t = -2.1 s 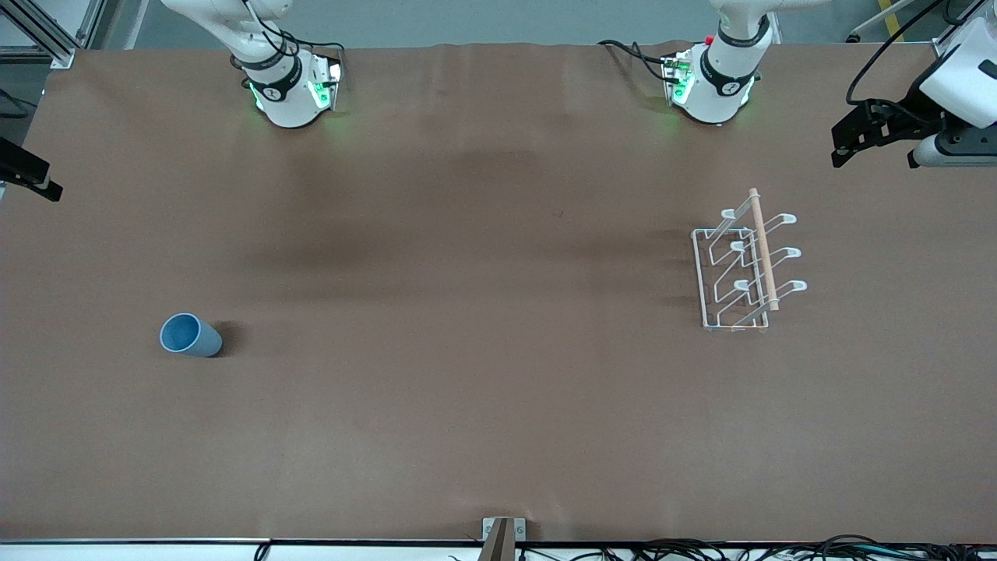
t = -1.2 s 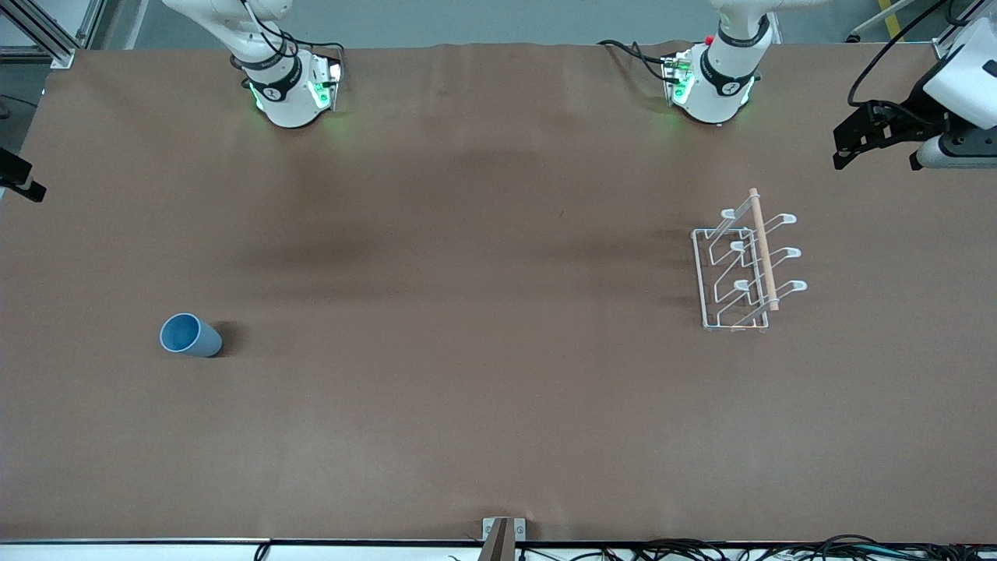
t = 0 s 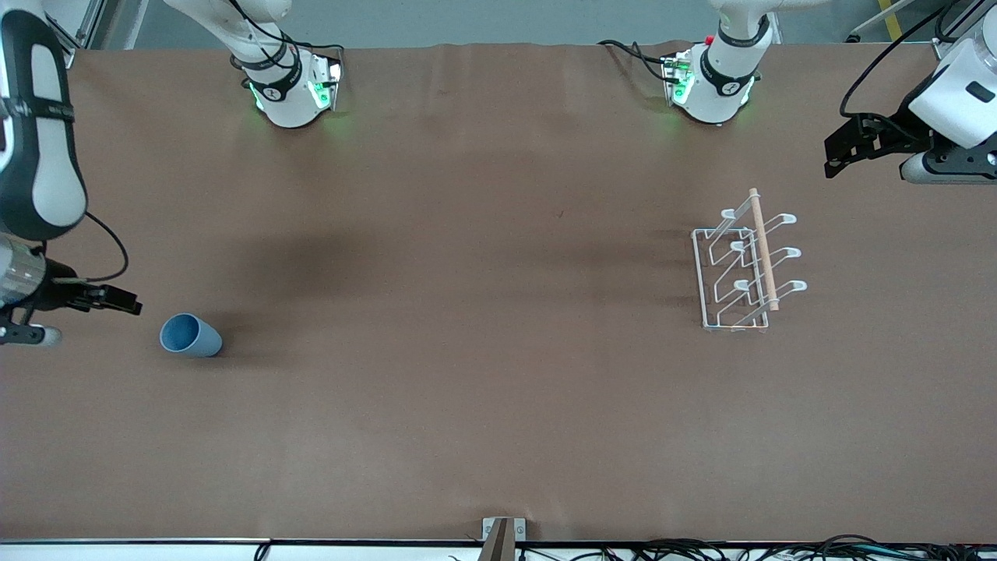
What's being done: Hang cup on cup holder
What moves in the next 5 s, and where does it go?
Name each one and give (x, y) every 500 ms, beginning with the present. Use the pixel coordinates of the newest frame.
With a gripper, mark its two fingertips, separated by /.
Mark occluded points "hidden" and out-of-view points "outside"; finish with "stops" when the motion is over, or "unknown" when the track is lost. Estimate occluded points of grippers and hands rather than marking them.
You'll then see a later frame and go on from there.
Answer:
blue cup: (190, 335) (190, 335) (190, 335) (200, 324) (217, 304) (289, 277) (362, 254) (425, 225) (458, 211) (464, 207) (470, 192)
robot's left gripper: (830, 173)/(899, 174) (828, 173)/(898, 174) (829, 173)/(898, 174) (833, 173)/(903, 174) (834, 173)/(904, 174) (836, 173)/(906, 174) (731, 145)/(792, 163) (584, 86)/(641, 123) (497, 74)/(544, 120) (471, 81)/(507, 127) (459, 91)/(488, 139)
robot's right gripper: (88, 305)/(134, 308) (141, 320)/(180, 324) (150, 328)/(182, 332) (171, 331)/(179, 332) (189, 311)/(191, 311) (272, 281)/(273, 281) (350, 264)/(350, 263) (415, 234)/(416, 232) (447, 220)/(447, 218) (451, 216)/(452, 215) (456, 200)/(457, 199)

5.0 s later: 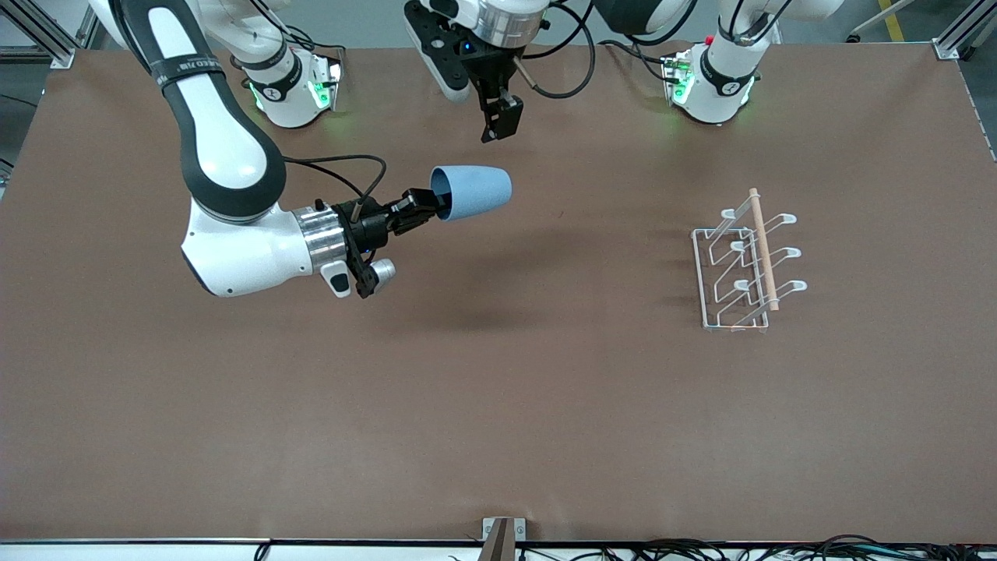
blue cup: (470, 190) (471, 189) (472, 189) (472, 189) (472, 189) (472, 189) (476, 192) (497, 204) (580, 221) (668, 233) (737, 242)
robot's left gripper: (457, 91)/(486, 139) (459, 102)/(485, 148) (464, 120)/(490, 165) (461, 146)/(487, 190) (458, 169)/(484, 213) (460, 179)/(485, 220) (462, 183)/(482, 218) (479, 193)/(501, 227) (569, 221)/(591, 253) (678, 213)/(704, 243) (735, 233)/(753, 262)
robot's right gripper: (457, 199)/(458, 198) (458, 196)/(459, 195) (458, 196)/(459, 195) (459, 196)/(460, 195) (459, 195)/(460, 194) (459, 196)/(461, 194) (459, 197)/(461, 194) (441, 211)/(458, 196) (345, 255)/(375, 241) (188, 272)/(238, 261) (35, 250)/(100, 247)

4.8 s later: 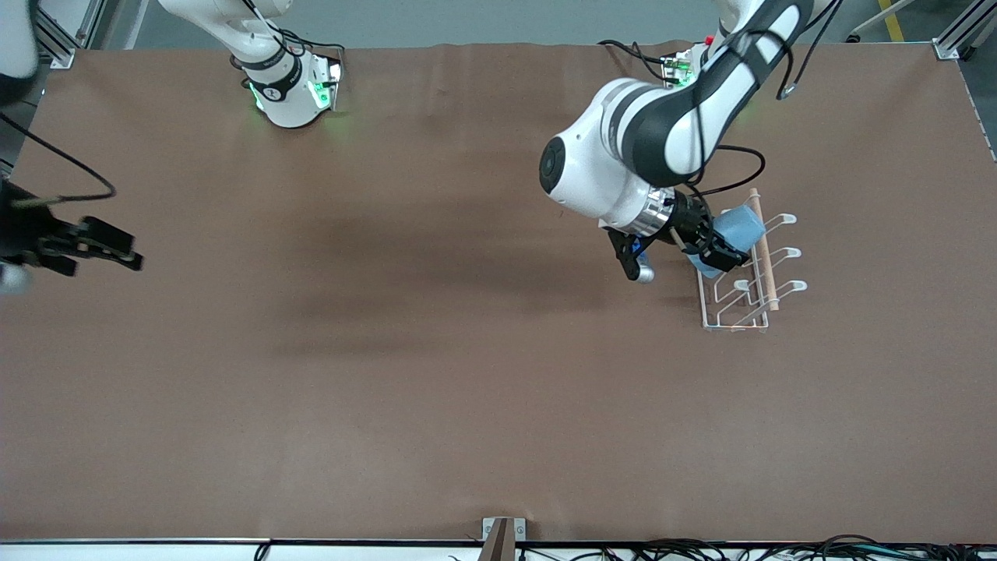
blue cup: (728, 240) (758, 245) (769, 254) (768, 261) (766, 269) (760, 277) (746, 283) (731, 290) (724, 293) hidden (724, 293)
robot's left gripper: (726, 231)/(746, 259) (759, 237)/(772, 269) (773, 244)/(782, 278) (776, 251)/(782, 286) (772, 259)/(777, 294) (771, 265)/(778, 298) (767, 264)/(777, 304) (744, 258)/(769, 294) (732, 255)/(775, 284) (743, 264)/(804, 277) (789, 282)/(856, 281)
robot's right gripper: (75, 268)/(136, 263) outside/(67, 221) (21, 202)/(93, 201) (22, 202)/(94, 201) (23, 201)/(94, 201) (24, 201)/(95, 201) (29, 183)/(100, 183) (39, 164)/(108, 163) stops

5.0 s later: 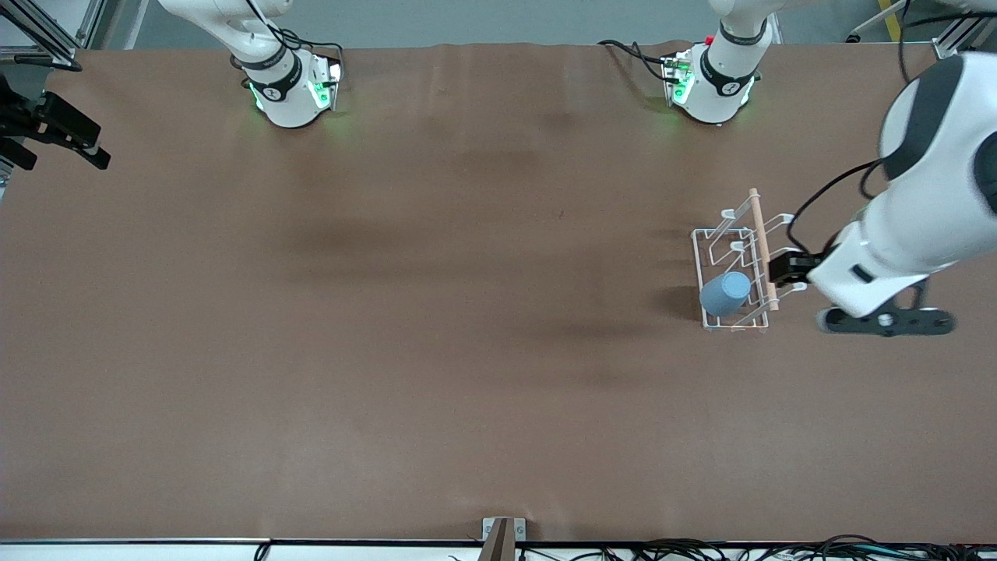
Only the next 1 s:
robot's left gripper: (783, 281)/(850, 281) (868, 222)/(940, 214) (852, 167)/(920, 161)

